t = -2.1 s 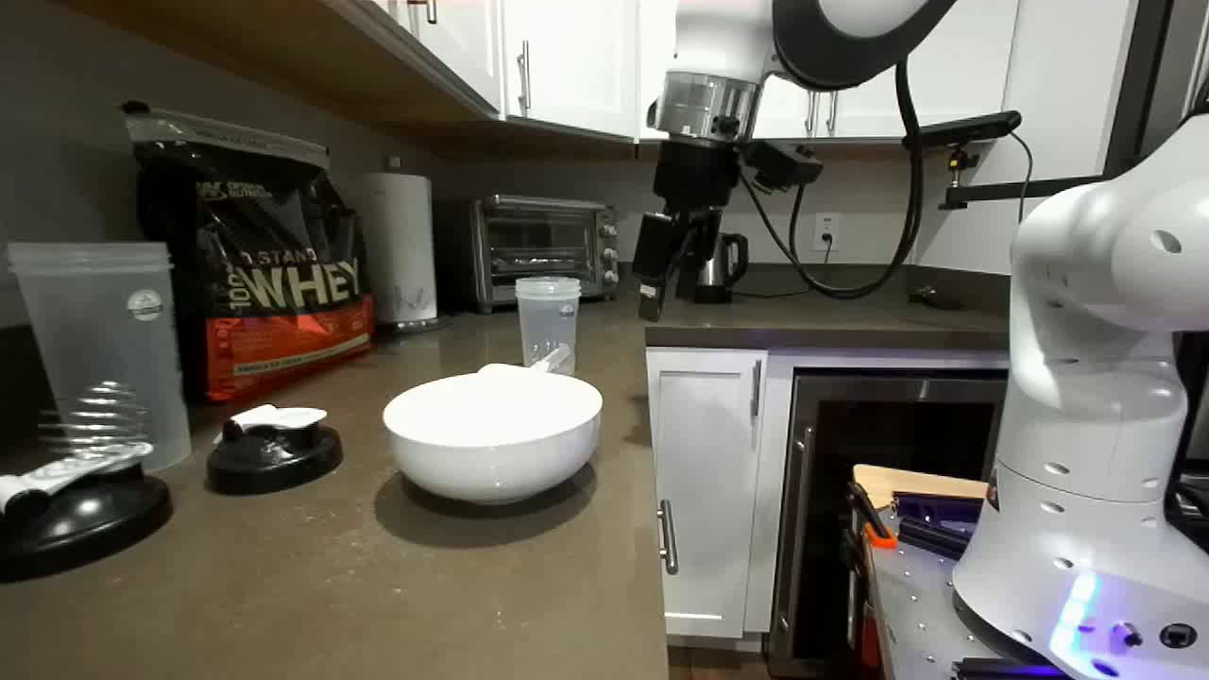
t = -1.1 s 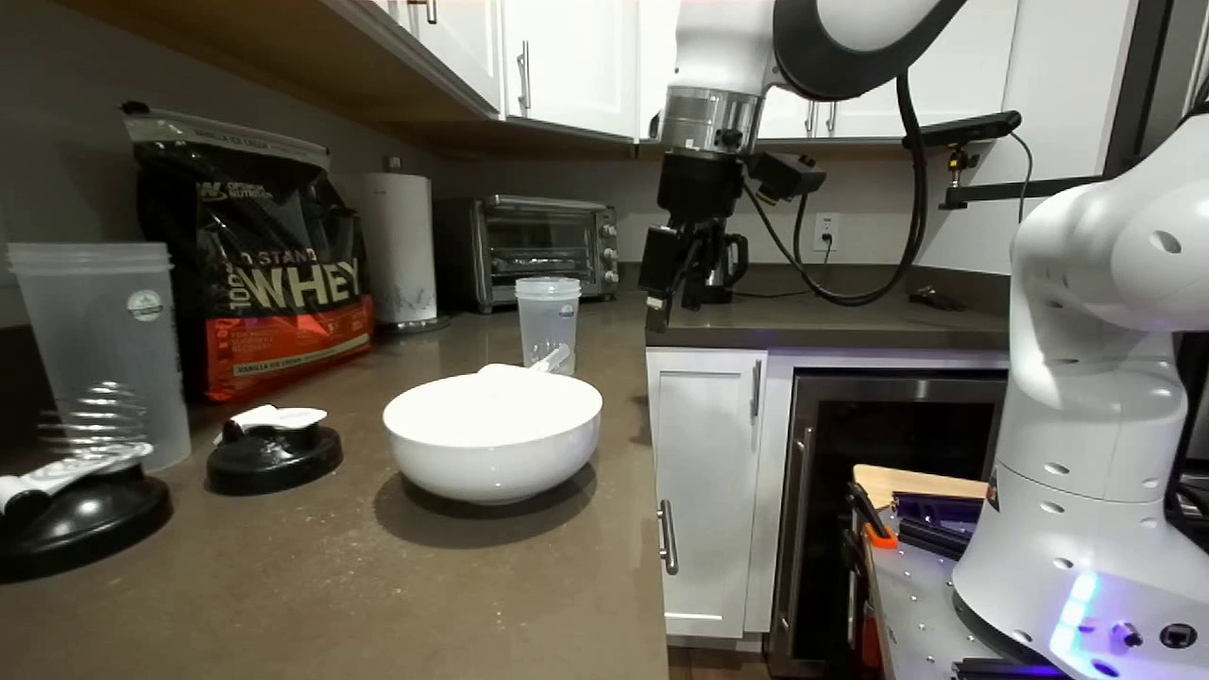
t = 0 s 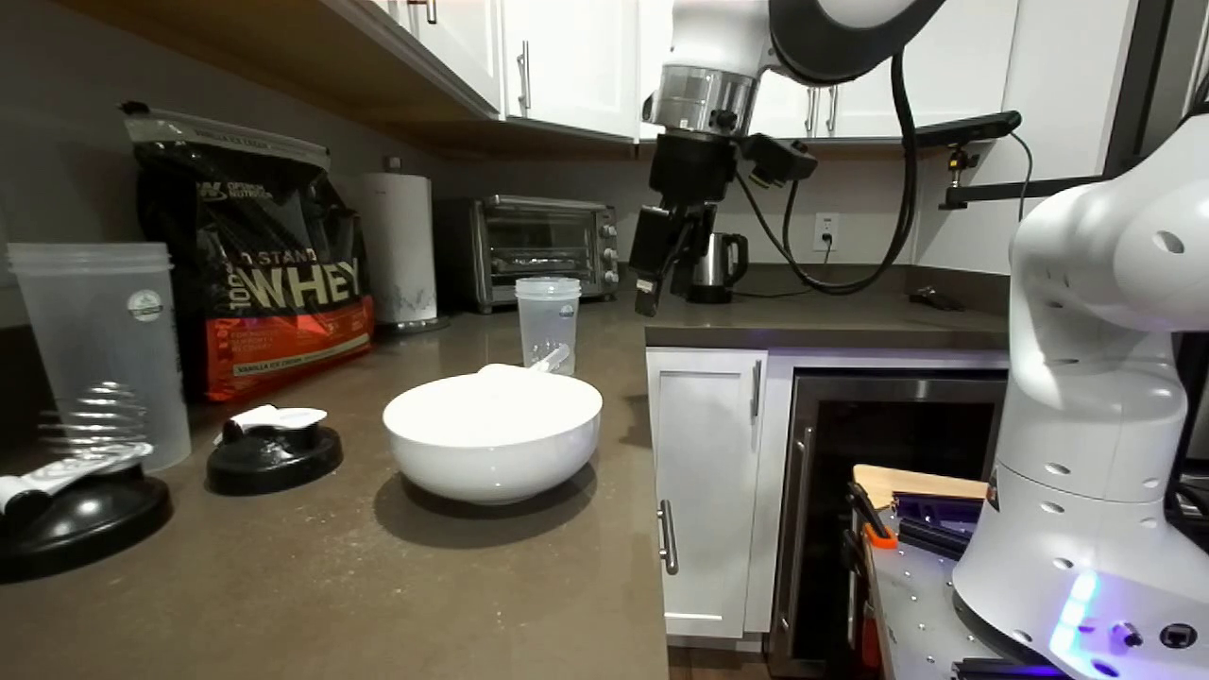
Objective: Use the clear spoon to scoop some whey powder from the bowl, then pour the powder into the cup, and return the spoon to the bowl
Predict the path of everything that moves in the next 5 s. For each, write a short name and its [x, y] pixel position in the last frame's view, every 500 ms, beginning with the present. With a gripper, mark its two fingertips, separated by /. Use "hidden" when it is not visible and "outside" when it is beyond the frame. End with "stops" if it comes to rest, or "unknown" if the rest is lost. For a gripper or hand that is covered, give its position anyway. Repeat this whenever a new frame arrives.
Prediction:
gripper: [678, 296]/[646, 315] [658, 286]/[634, 305] [612, 277]/[612, 305] [554, 297]/[578, 333] [526, 306]/[565, 344] [526, 306]/[565, 344] [523, 291]/[564, 325] [499, 276]/[545, 303] [505, 274]/[555, 289] [509, 296]/[566, 305] [512, 325]/[570, 333]

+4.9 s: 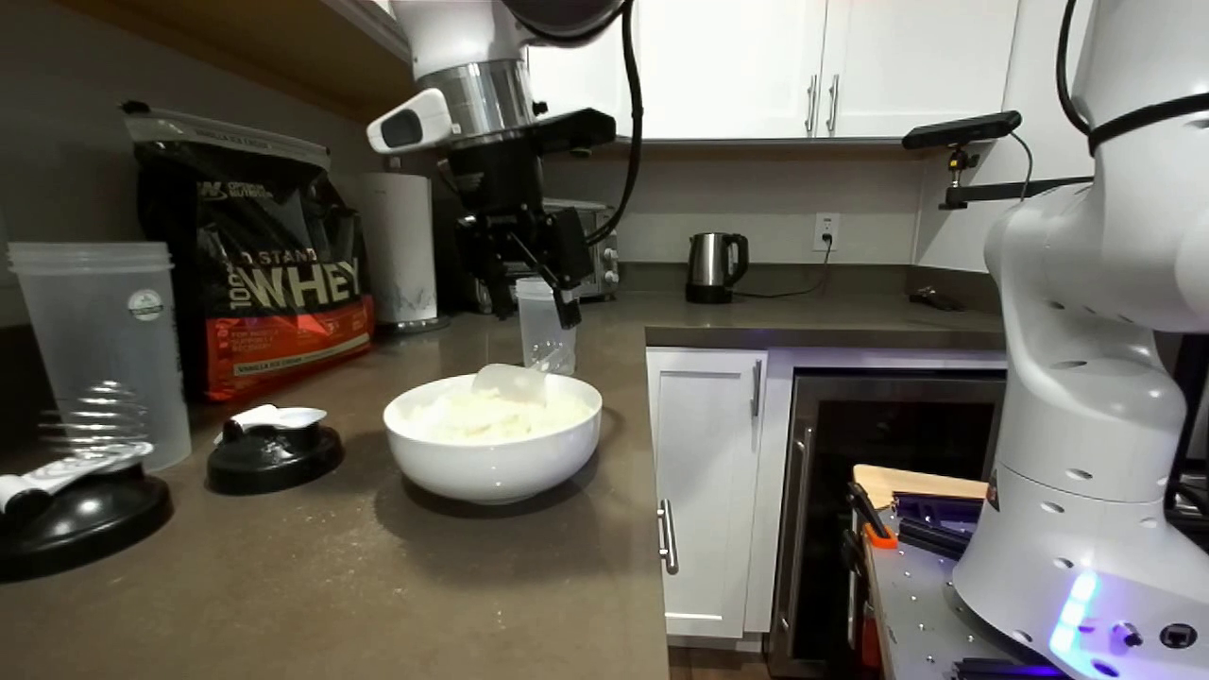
clear plastic scoop: [518, 380] [518, 380] [518, 380] [518, 380] [518, 380] [507, 377] [504, 377] [504, 378] [502, 378] [487, 361] [469, 346]
gripper: [510, 317]/[569, 326] [519, 341]/[567, 348] [521, 351]/[569, 357] [527, 361]/[565, 366] [531, 367]/[562, 371] [544, 371]/[550, 372] [543, 371]/[547, 371] [532, 369]/[557, 372] [542, 372]/[545, 372] [531, 357]/[534, 357] [517, 337]/[520, 338]

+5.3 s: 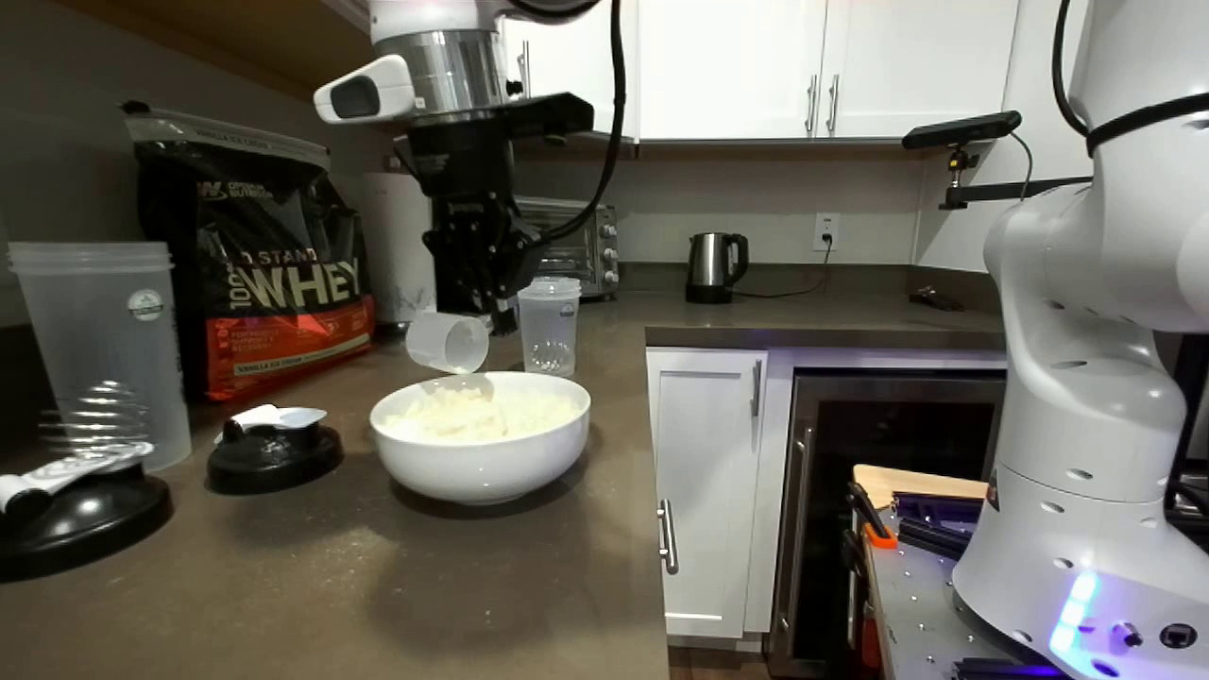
clear plastic scoop: [457, 338] [449, 347] [441, 356] [435, 362] [439, 361] [444, 366] [450, 374] [453, 377] [451, 372] [443, 359] [439, 357]
gripper: [502, 333]/[506, 333] [481, 335]/[484, 336] [484, 354]/[487, 355] [482, 354]/[485, 356] [485, 351]/[488, 353] [488, 358]/[492, 360] [496, 362]/[500, 364] [498, 365]/[501, 367] [496, 362]/[500, 364] [488, 346]/[491, 348] [480, 341]/[484, 344]

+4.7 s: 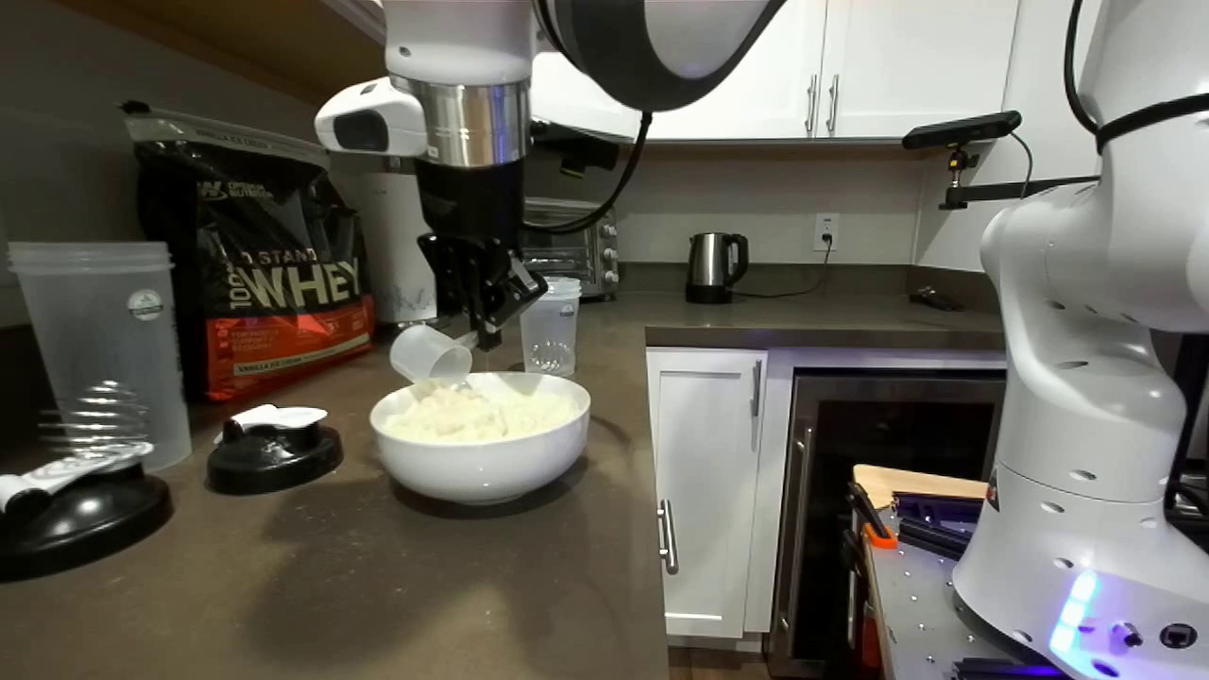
clear plastic scoop: [440, 353] [438, 359] [440, 363] [446, 376] [462, 388] [474, 394] [464, 392] [458, 394] [460, 398] stops
gripper: [485, 342]/[488, 345] [483, 346]/[486, 349] [483, 350]/[487, 353] [493, 367]/[496, 369] [509, 380]/[513, 382] [523, 387]/[526, 389] [516, 385]/[519, 387] [509, 388]/[512, 390] [513, 393]/[516, 394] [523, 399]/[527, 401] [526, 399]/[529, 400]

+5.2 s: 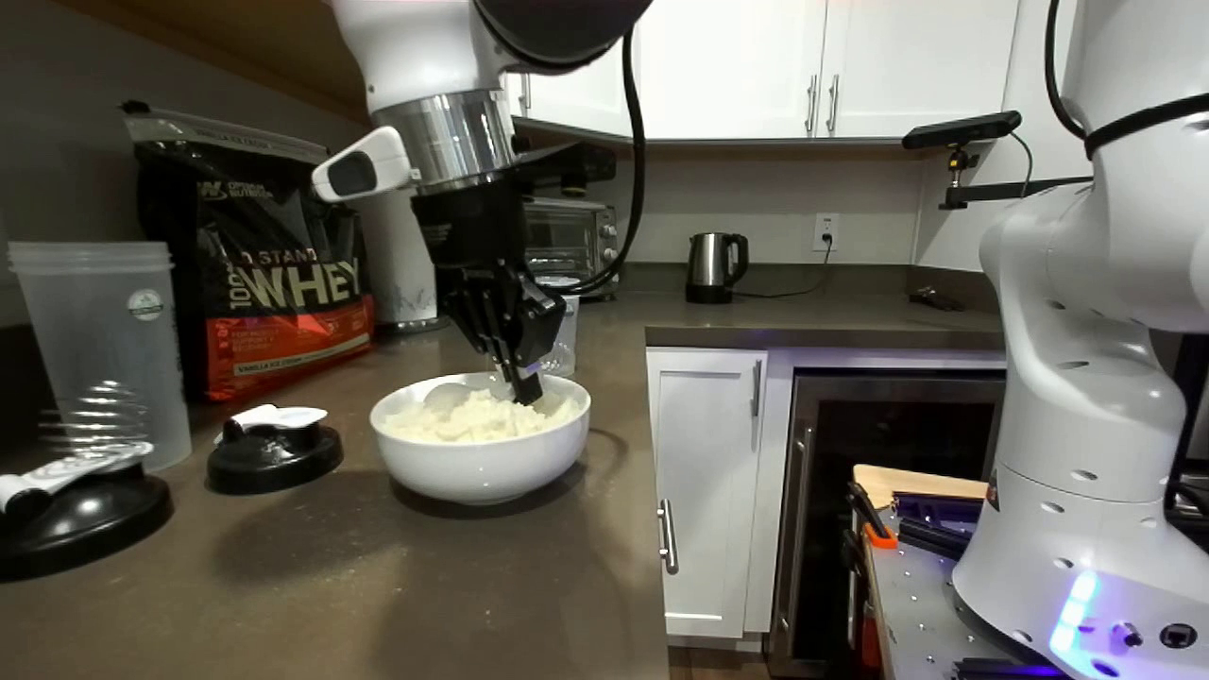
clear plastic scoop: [468, 402] [475, 400] [478, 399] [478, 400] [478, 402] [477, 402] [475, 400] [473, 394] [472, 388] [463, 380] [457, 360]
gripper: [526, 398]/[529, 399] [532, 394]/[535, 395] [535, 392]/[538, 393] [536, 398]/[539, 399] [536, 400]/[539, 401] [535, 401]/[538, 402] [531, 396]/[534, 397] [530, 389]/[533, 390] [531, 381]/[534, 382] [527, 375]/[529, 375] [523, 364]/[525, 364]

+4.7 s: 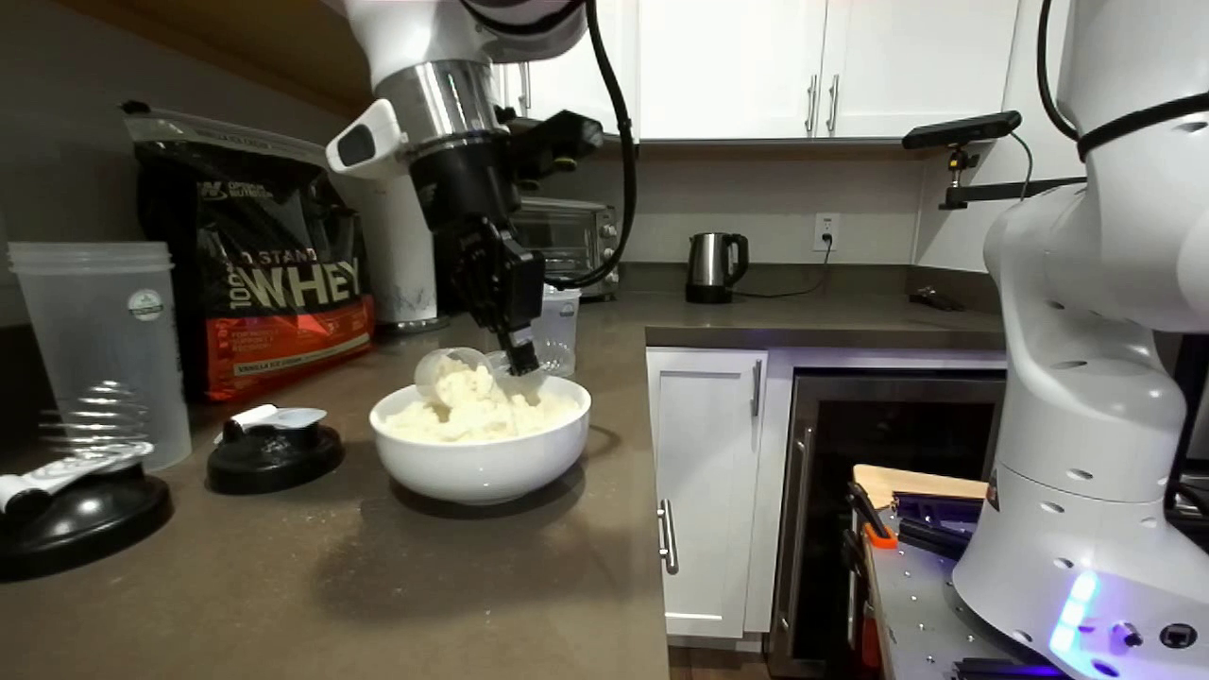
clear plastic scoop: [461, 376] [456, 352] [454, 325] [467, 289] [463, 268] [464, 250] [471, 227] [491, 204] [515, 200] [539, 210] [556, 218]
gripper: [524, 372]/[527, 372] [520, 357]/[523, 357] [516, 329]/[518, 329] [533, 293]/[535, 292] [529, 283]/[531, 283] [529, 277]/[531, 277] [532, 241]/[534, 240] [547, 219]/[548, 218] [564, 214]/[565, 213] [585, 222]/[586, 221] [605, 229]/[604, 228]

